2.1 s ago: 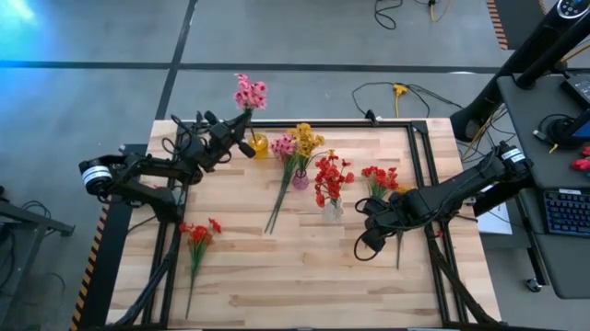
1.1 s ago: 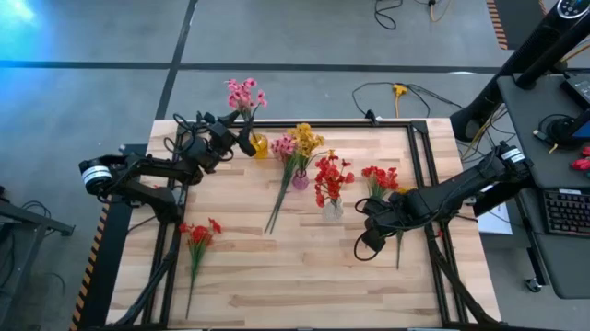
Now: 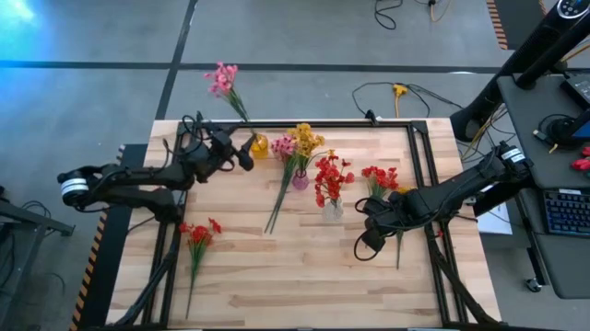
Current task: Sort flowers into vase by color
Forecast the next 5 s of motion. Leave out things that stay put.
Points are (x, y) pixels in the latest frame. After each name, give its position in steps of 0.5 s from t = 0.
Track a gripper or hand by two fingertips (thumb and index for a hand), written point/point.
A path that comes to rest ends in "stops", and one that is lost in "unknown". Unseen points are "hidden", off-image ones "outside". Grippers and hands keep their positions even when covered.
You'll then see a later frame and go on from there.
orange-red flower bunch: (197, 250) (197, 250) (197, 250) (197, 250) (197, 250) (197, 250) (197, 250) (199, 249) (209, 244) (226, 235) (243, 227)
human hand: outside outside outside outside (63, 153)/(65, 165) (139, 91)/(138, 104) (197, 17)/(191, 25) (175, 8)/(170, 17) outside outside outside
robot's left gripper: (244, 124)/(256, 135) (256, 158)/(264, 171) (245, 192)/(254, 201) (220, 230)/(233, 239) (206, 254)/(220, 264) (190, 258)/(205, 265) (189, 254)/(203, 260) (194, 254)/(205, 259) (202, 252)/(203, 252) (222, 246)/(222, 246) (243, 233)/(243, 234)
robot's right gripper: (370, 229)/(377, 219) (371, 229)/(377, 219) (365, 231)/(371, 221) (363, 232)/(368, 221) (364, 233)/(368, 221) (364, 234)/(368, 222) (368, 242)/(371, 230) (370, 245)/(372, 232) (368, 243)/(371, 231) (365, 239)/(368, 227) (351, 251)/(349, 237)

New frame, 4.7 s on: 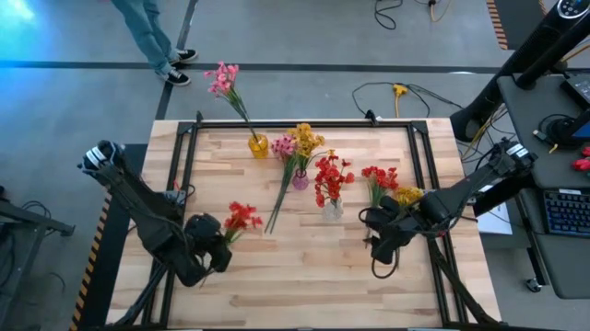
orange-red flower bunch: (232, 231) (248, 227) (259, 243) (278, 263) (281, 268) (286, 264) (286, 261) (286, 259) (287, 257) (311, 230) (335, 203)
human hand: outside outside (34, 7)/(23, 6) (33, 11)/(23, 10) (67, 3)/(51, 14) (98, 3)/(86, 13) (124, 8)/(112, 12) outside outside outside outside
robot's left gripper: (230, 239)/(231, 239) (246, 232)/(246, 232) (260, 244)/(260, 244) (283, 259)/(283, 259) (288, 265)/(288, 266) (291, 262)/(291, 262) (293, 257)/(293, 258) (293, 256)/(293, 257) (294, 254)/(294, 254) (282, 232)/(287, 248) (268, 224)/(273, 241)
robot's right gripper: (364, 240)/(366, 228) (343, 258)/(340, 243) (325, 263)/(323, 247) (307, 267)/(306, 251) (294, 265)/(294, 249) (291, 270)/(291, 253) (290, 263)/(290, 253) (288, 258)/(288, 252) (287, 257)/(287, 254) (299, 249)/(299, 249) (330, 209)/(330, 209)

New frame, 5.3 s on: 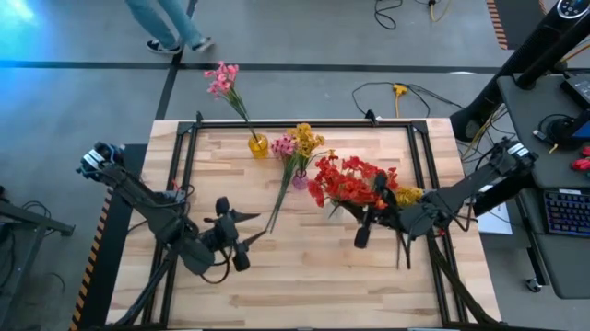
orange-red flower bunch: (349, 187) (361, 181) (364, 177) (362, 175) (359, 175) (354, 176) (353, 179) (349, 183) (347, 188) (347, 191) (347, 193)
human hand: outside outside outside outside outside (27, 14)/(26, 22) (109, 17)/(105, 27) (201, 12)/(195, 22) outside outside outside
robot's left gripper: (261, 214)/(266, 228) (259, 209)/(265, 222) (258, 207)/(265, 220) (258, 207)/(265, 220) (258, 207)/(265, 220) (258, 207)/(265, 220) (258, 207)/(265, 220) (258, 207)/(265, 220) (258, 207)/(265, 220) (258, 208)/(265, 220) (266, 201)/(272, 213)
robot's right gripper: (338, 198)/(338, 198) (349, 189)/(350, 189) (348, 186)/(349, 186) (347, 182)/(347, 182) (344, 183)/(344, 183) (341, 185)/(342, 184) (340, 187)/(344, 182) (342, 189)/(347, 181) (340, 198)/(348, 185) (354, 202)/(361, 190) (380, 222)/(389, 216)

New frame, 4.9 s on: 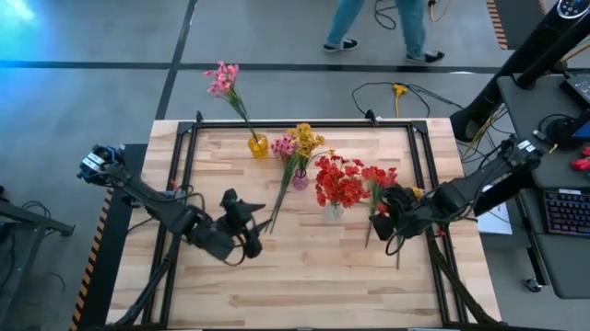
yellow flower bunch: (403, 211) (403, 211) (403, 211) (403, 211) (402, 211) (398, 210) (393, 201) (392, 179) (390, 154) (396, 128) (374, 139)
robot's left gripper: (266, 205)/(272, 217) (261, 186)/(267, 197) (269, 194)/(272, 207) (269, 183)/(273, 196) (266, 183)/(270, 195) (266, 183)/(271, 195) (266, 184)/(270, 196) (274, 195)/(276, 209) (275, 198)/(277, 212) (277, 203)/(278, 218) (277, 204)/(278, 218)
robot's right gripper: (372, 218)/(380, 211) (398, 233)/(410, 228) (398, 233)/(410, 229) (389, 236)/(401, 231) (393, 235)/(404, 231) (397, 234)/(402, 232) (406, 228)/(407, 227) (391, 200)/(392, 200) (385, 174)/(385, 174) (386, 155)/(386, 154) (372, 156)/(373, 156)

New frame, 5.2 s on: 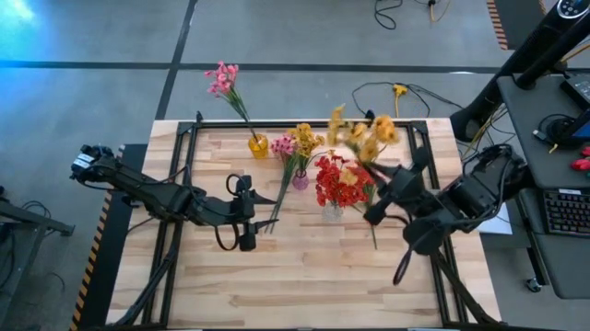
yellow flower bunch: (362, 147) (307, 235) (296, 286) (283, 268) (280, 260) (289, 241) (282, 237) (250, 255) (276, 263) (283, 258) (289, 248)
robot's left gripper: (277, 204)/(278, 218) (280, 224)/(277, 241) (276, 253)/(271, 271) (287, 250)/(285, 268) (287, 247)/(287, 248) (289, 233)/(289, 233) (277, 232)/(277, 232) (275, 245)/(275, 245) (289, 249)/(289, 249) (294, 245)/(294, 245) (292, 235)/(288, 252)
robot's right gripper: (362, 169)/(362, 168) (324, 237)/(324, 236) (292, 273)/(292, 272) (277, 263)/(277, 262) (278, 257)/(278, 253) (295, 239)/(298, 221) (319, 235)/(321, 216) (290, 254)/(293, 236) (279, 258)/(281, 239) (280, 250)/(280, 246) (288, 245)/(289, 244)

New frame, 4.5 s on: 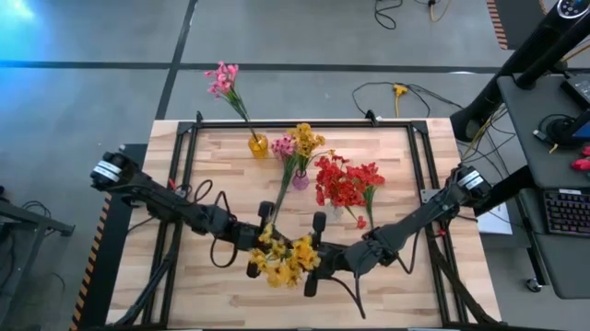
yellow flower bunch: (283, 258) (289, 248) (292, 242) (290, 241) (289, 238) (283, 225) (276, 212) (273, 194) (280, 160) (284, 151) (288, 153)
robot's left gripper: (294, 245)/(294, 245) (292, 235)/(288, 252) (287, 224)/(283, 246) (302, 231)/(298, 254) (308, 231)/(306, 247) (307, 232)/(307, 238) (299, 223)/(299, 227) (288, 196)/(289, 199) (293, 168)/(294, 170) (294, 158)/(295, 161) (297, 159)/(298, 162)
robot's right gripper: (280, 250)/(280, 246) (288, 245)/(289, 244) (299, 242)/(299, 241) (298, 242)/(298, 240) (299, 242)/(299, 240) (298, 246)/(299, 236) (301, 243)/(303, 229) (310, 245)/(311, 228) (325, 230)/(327, 213) stops

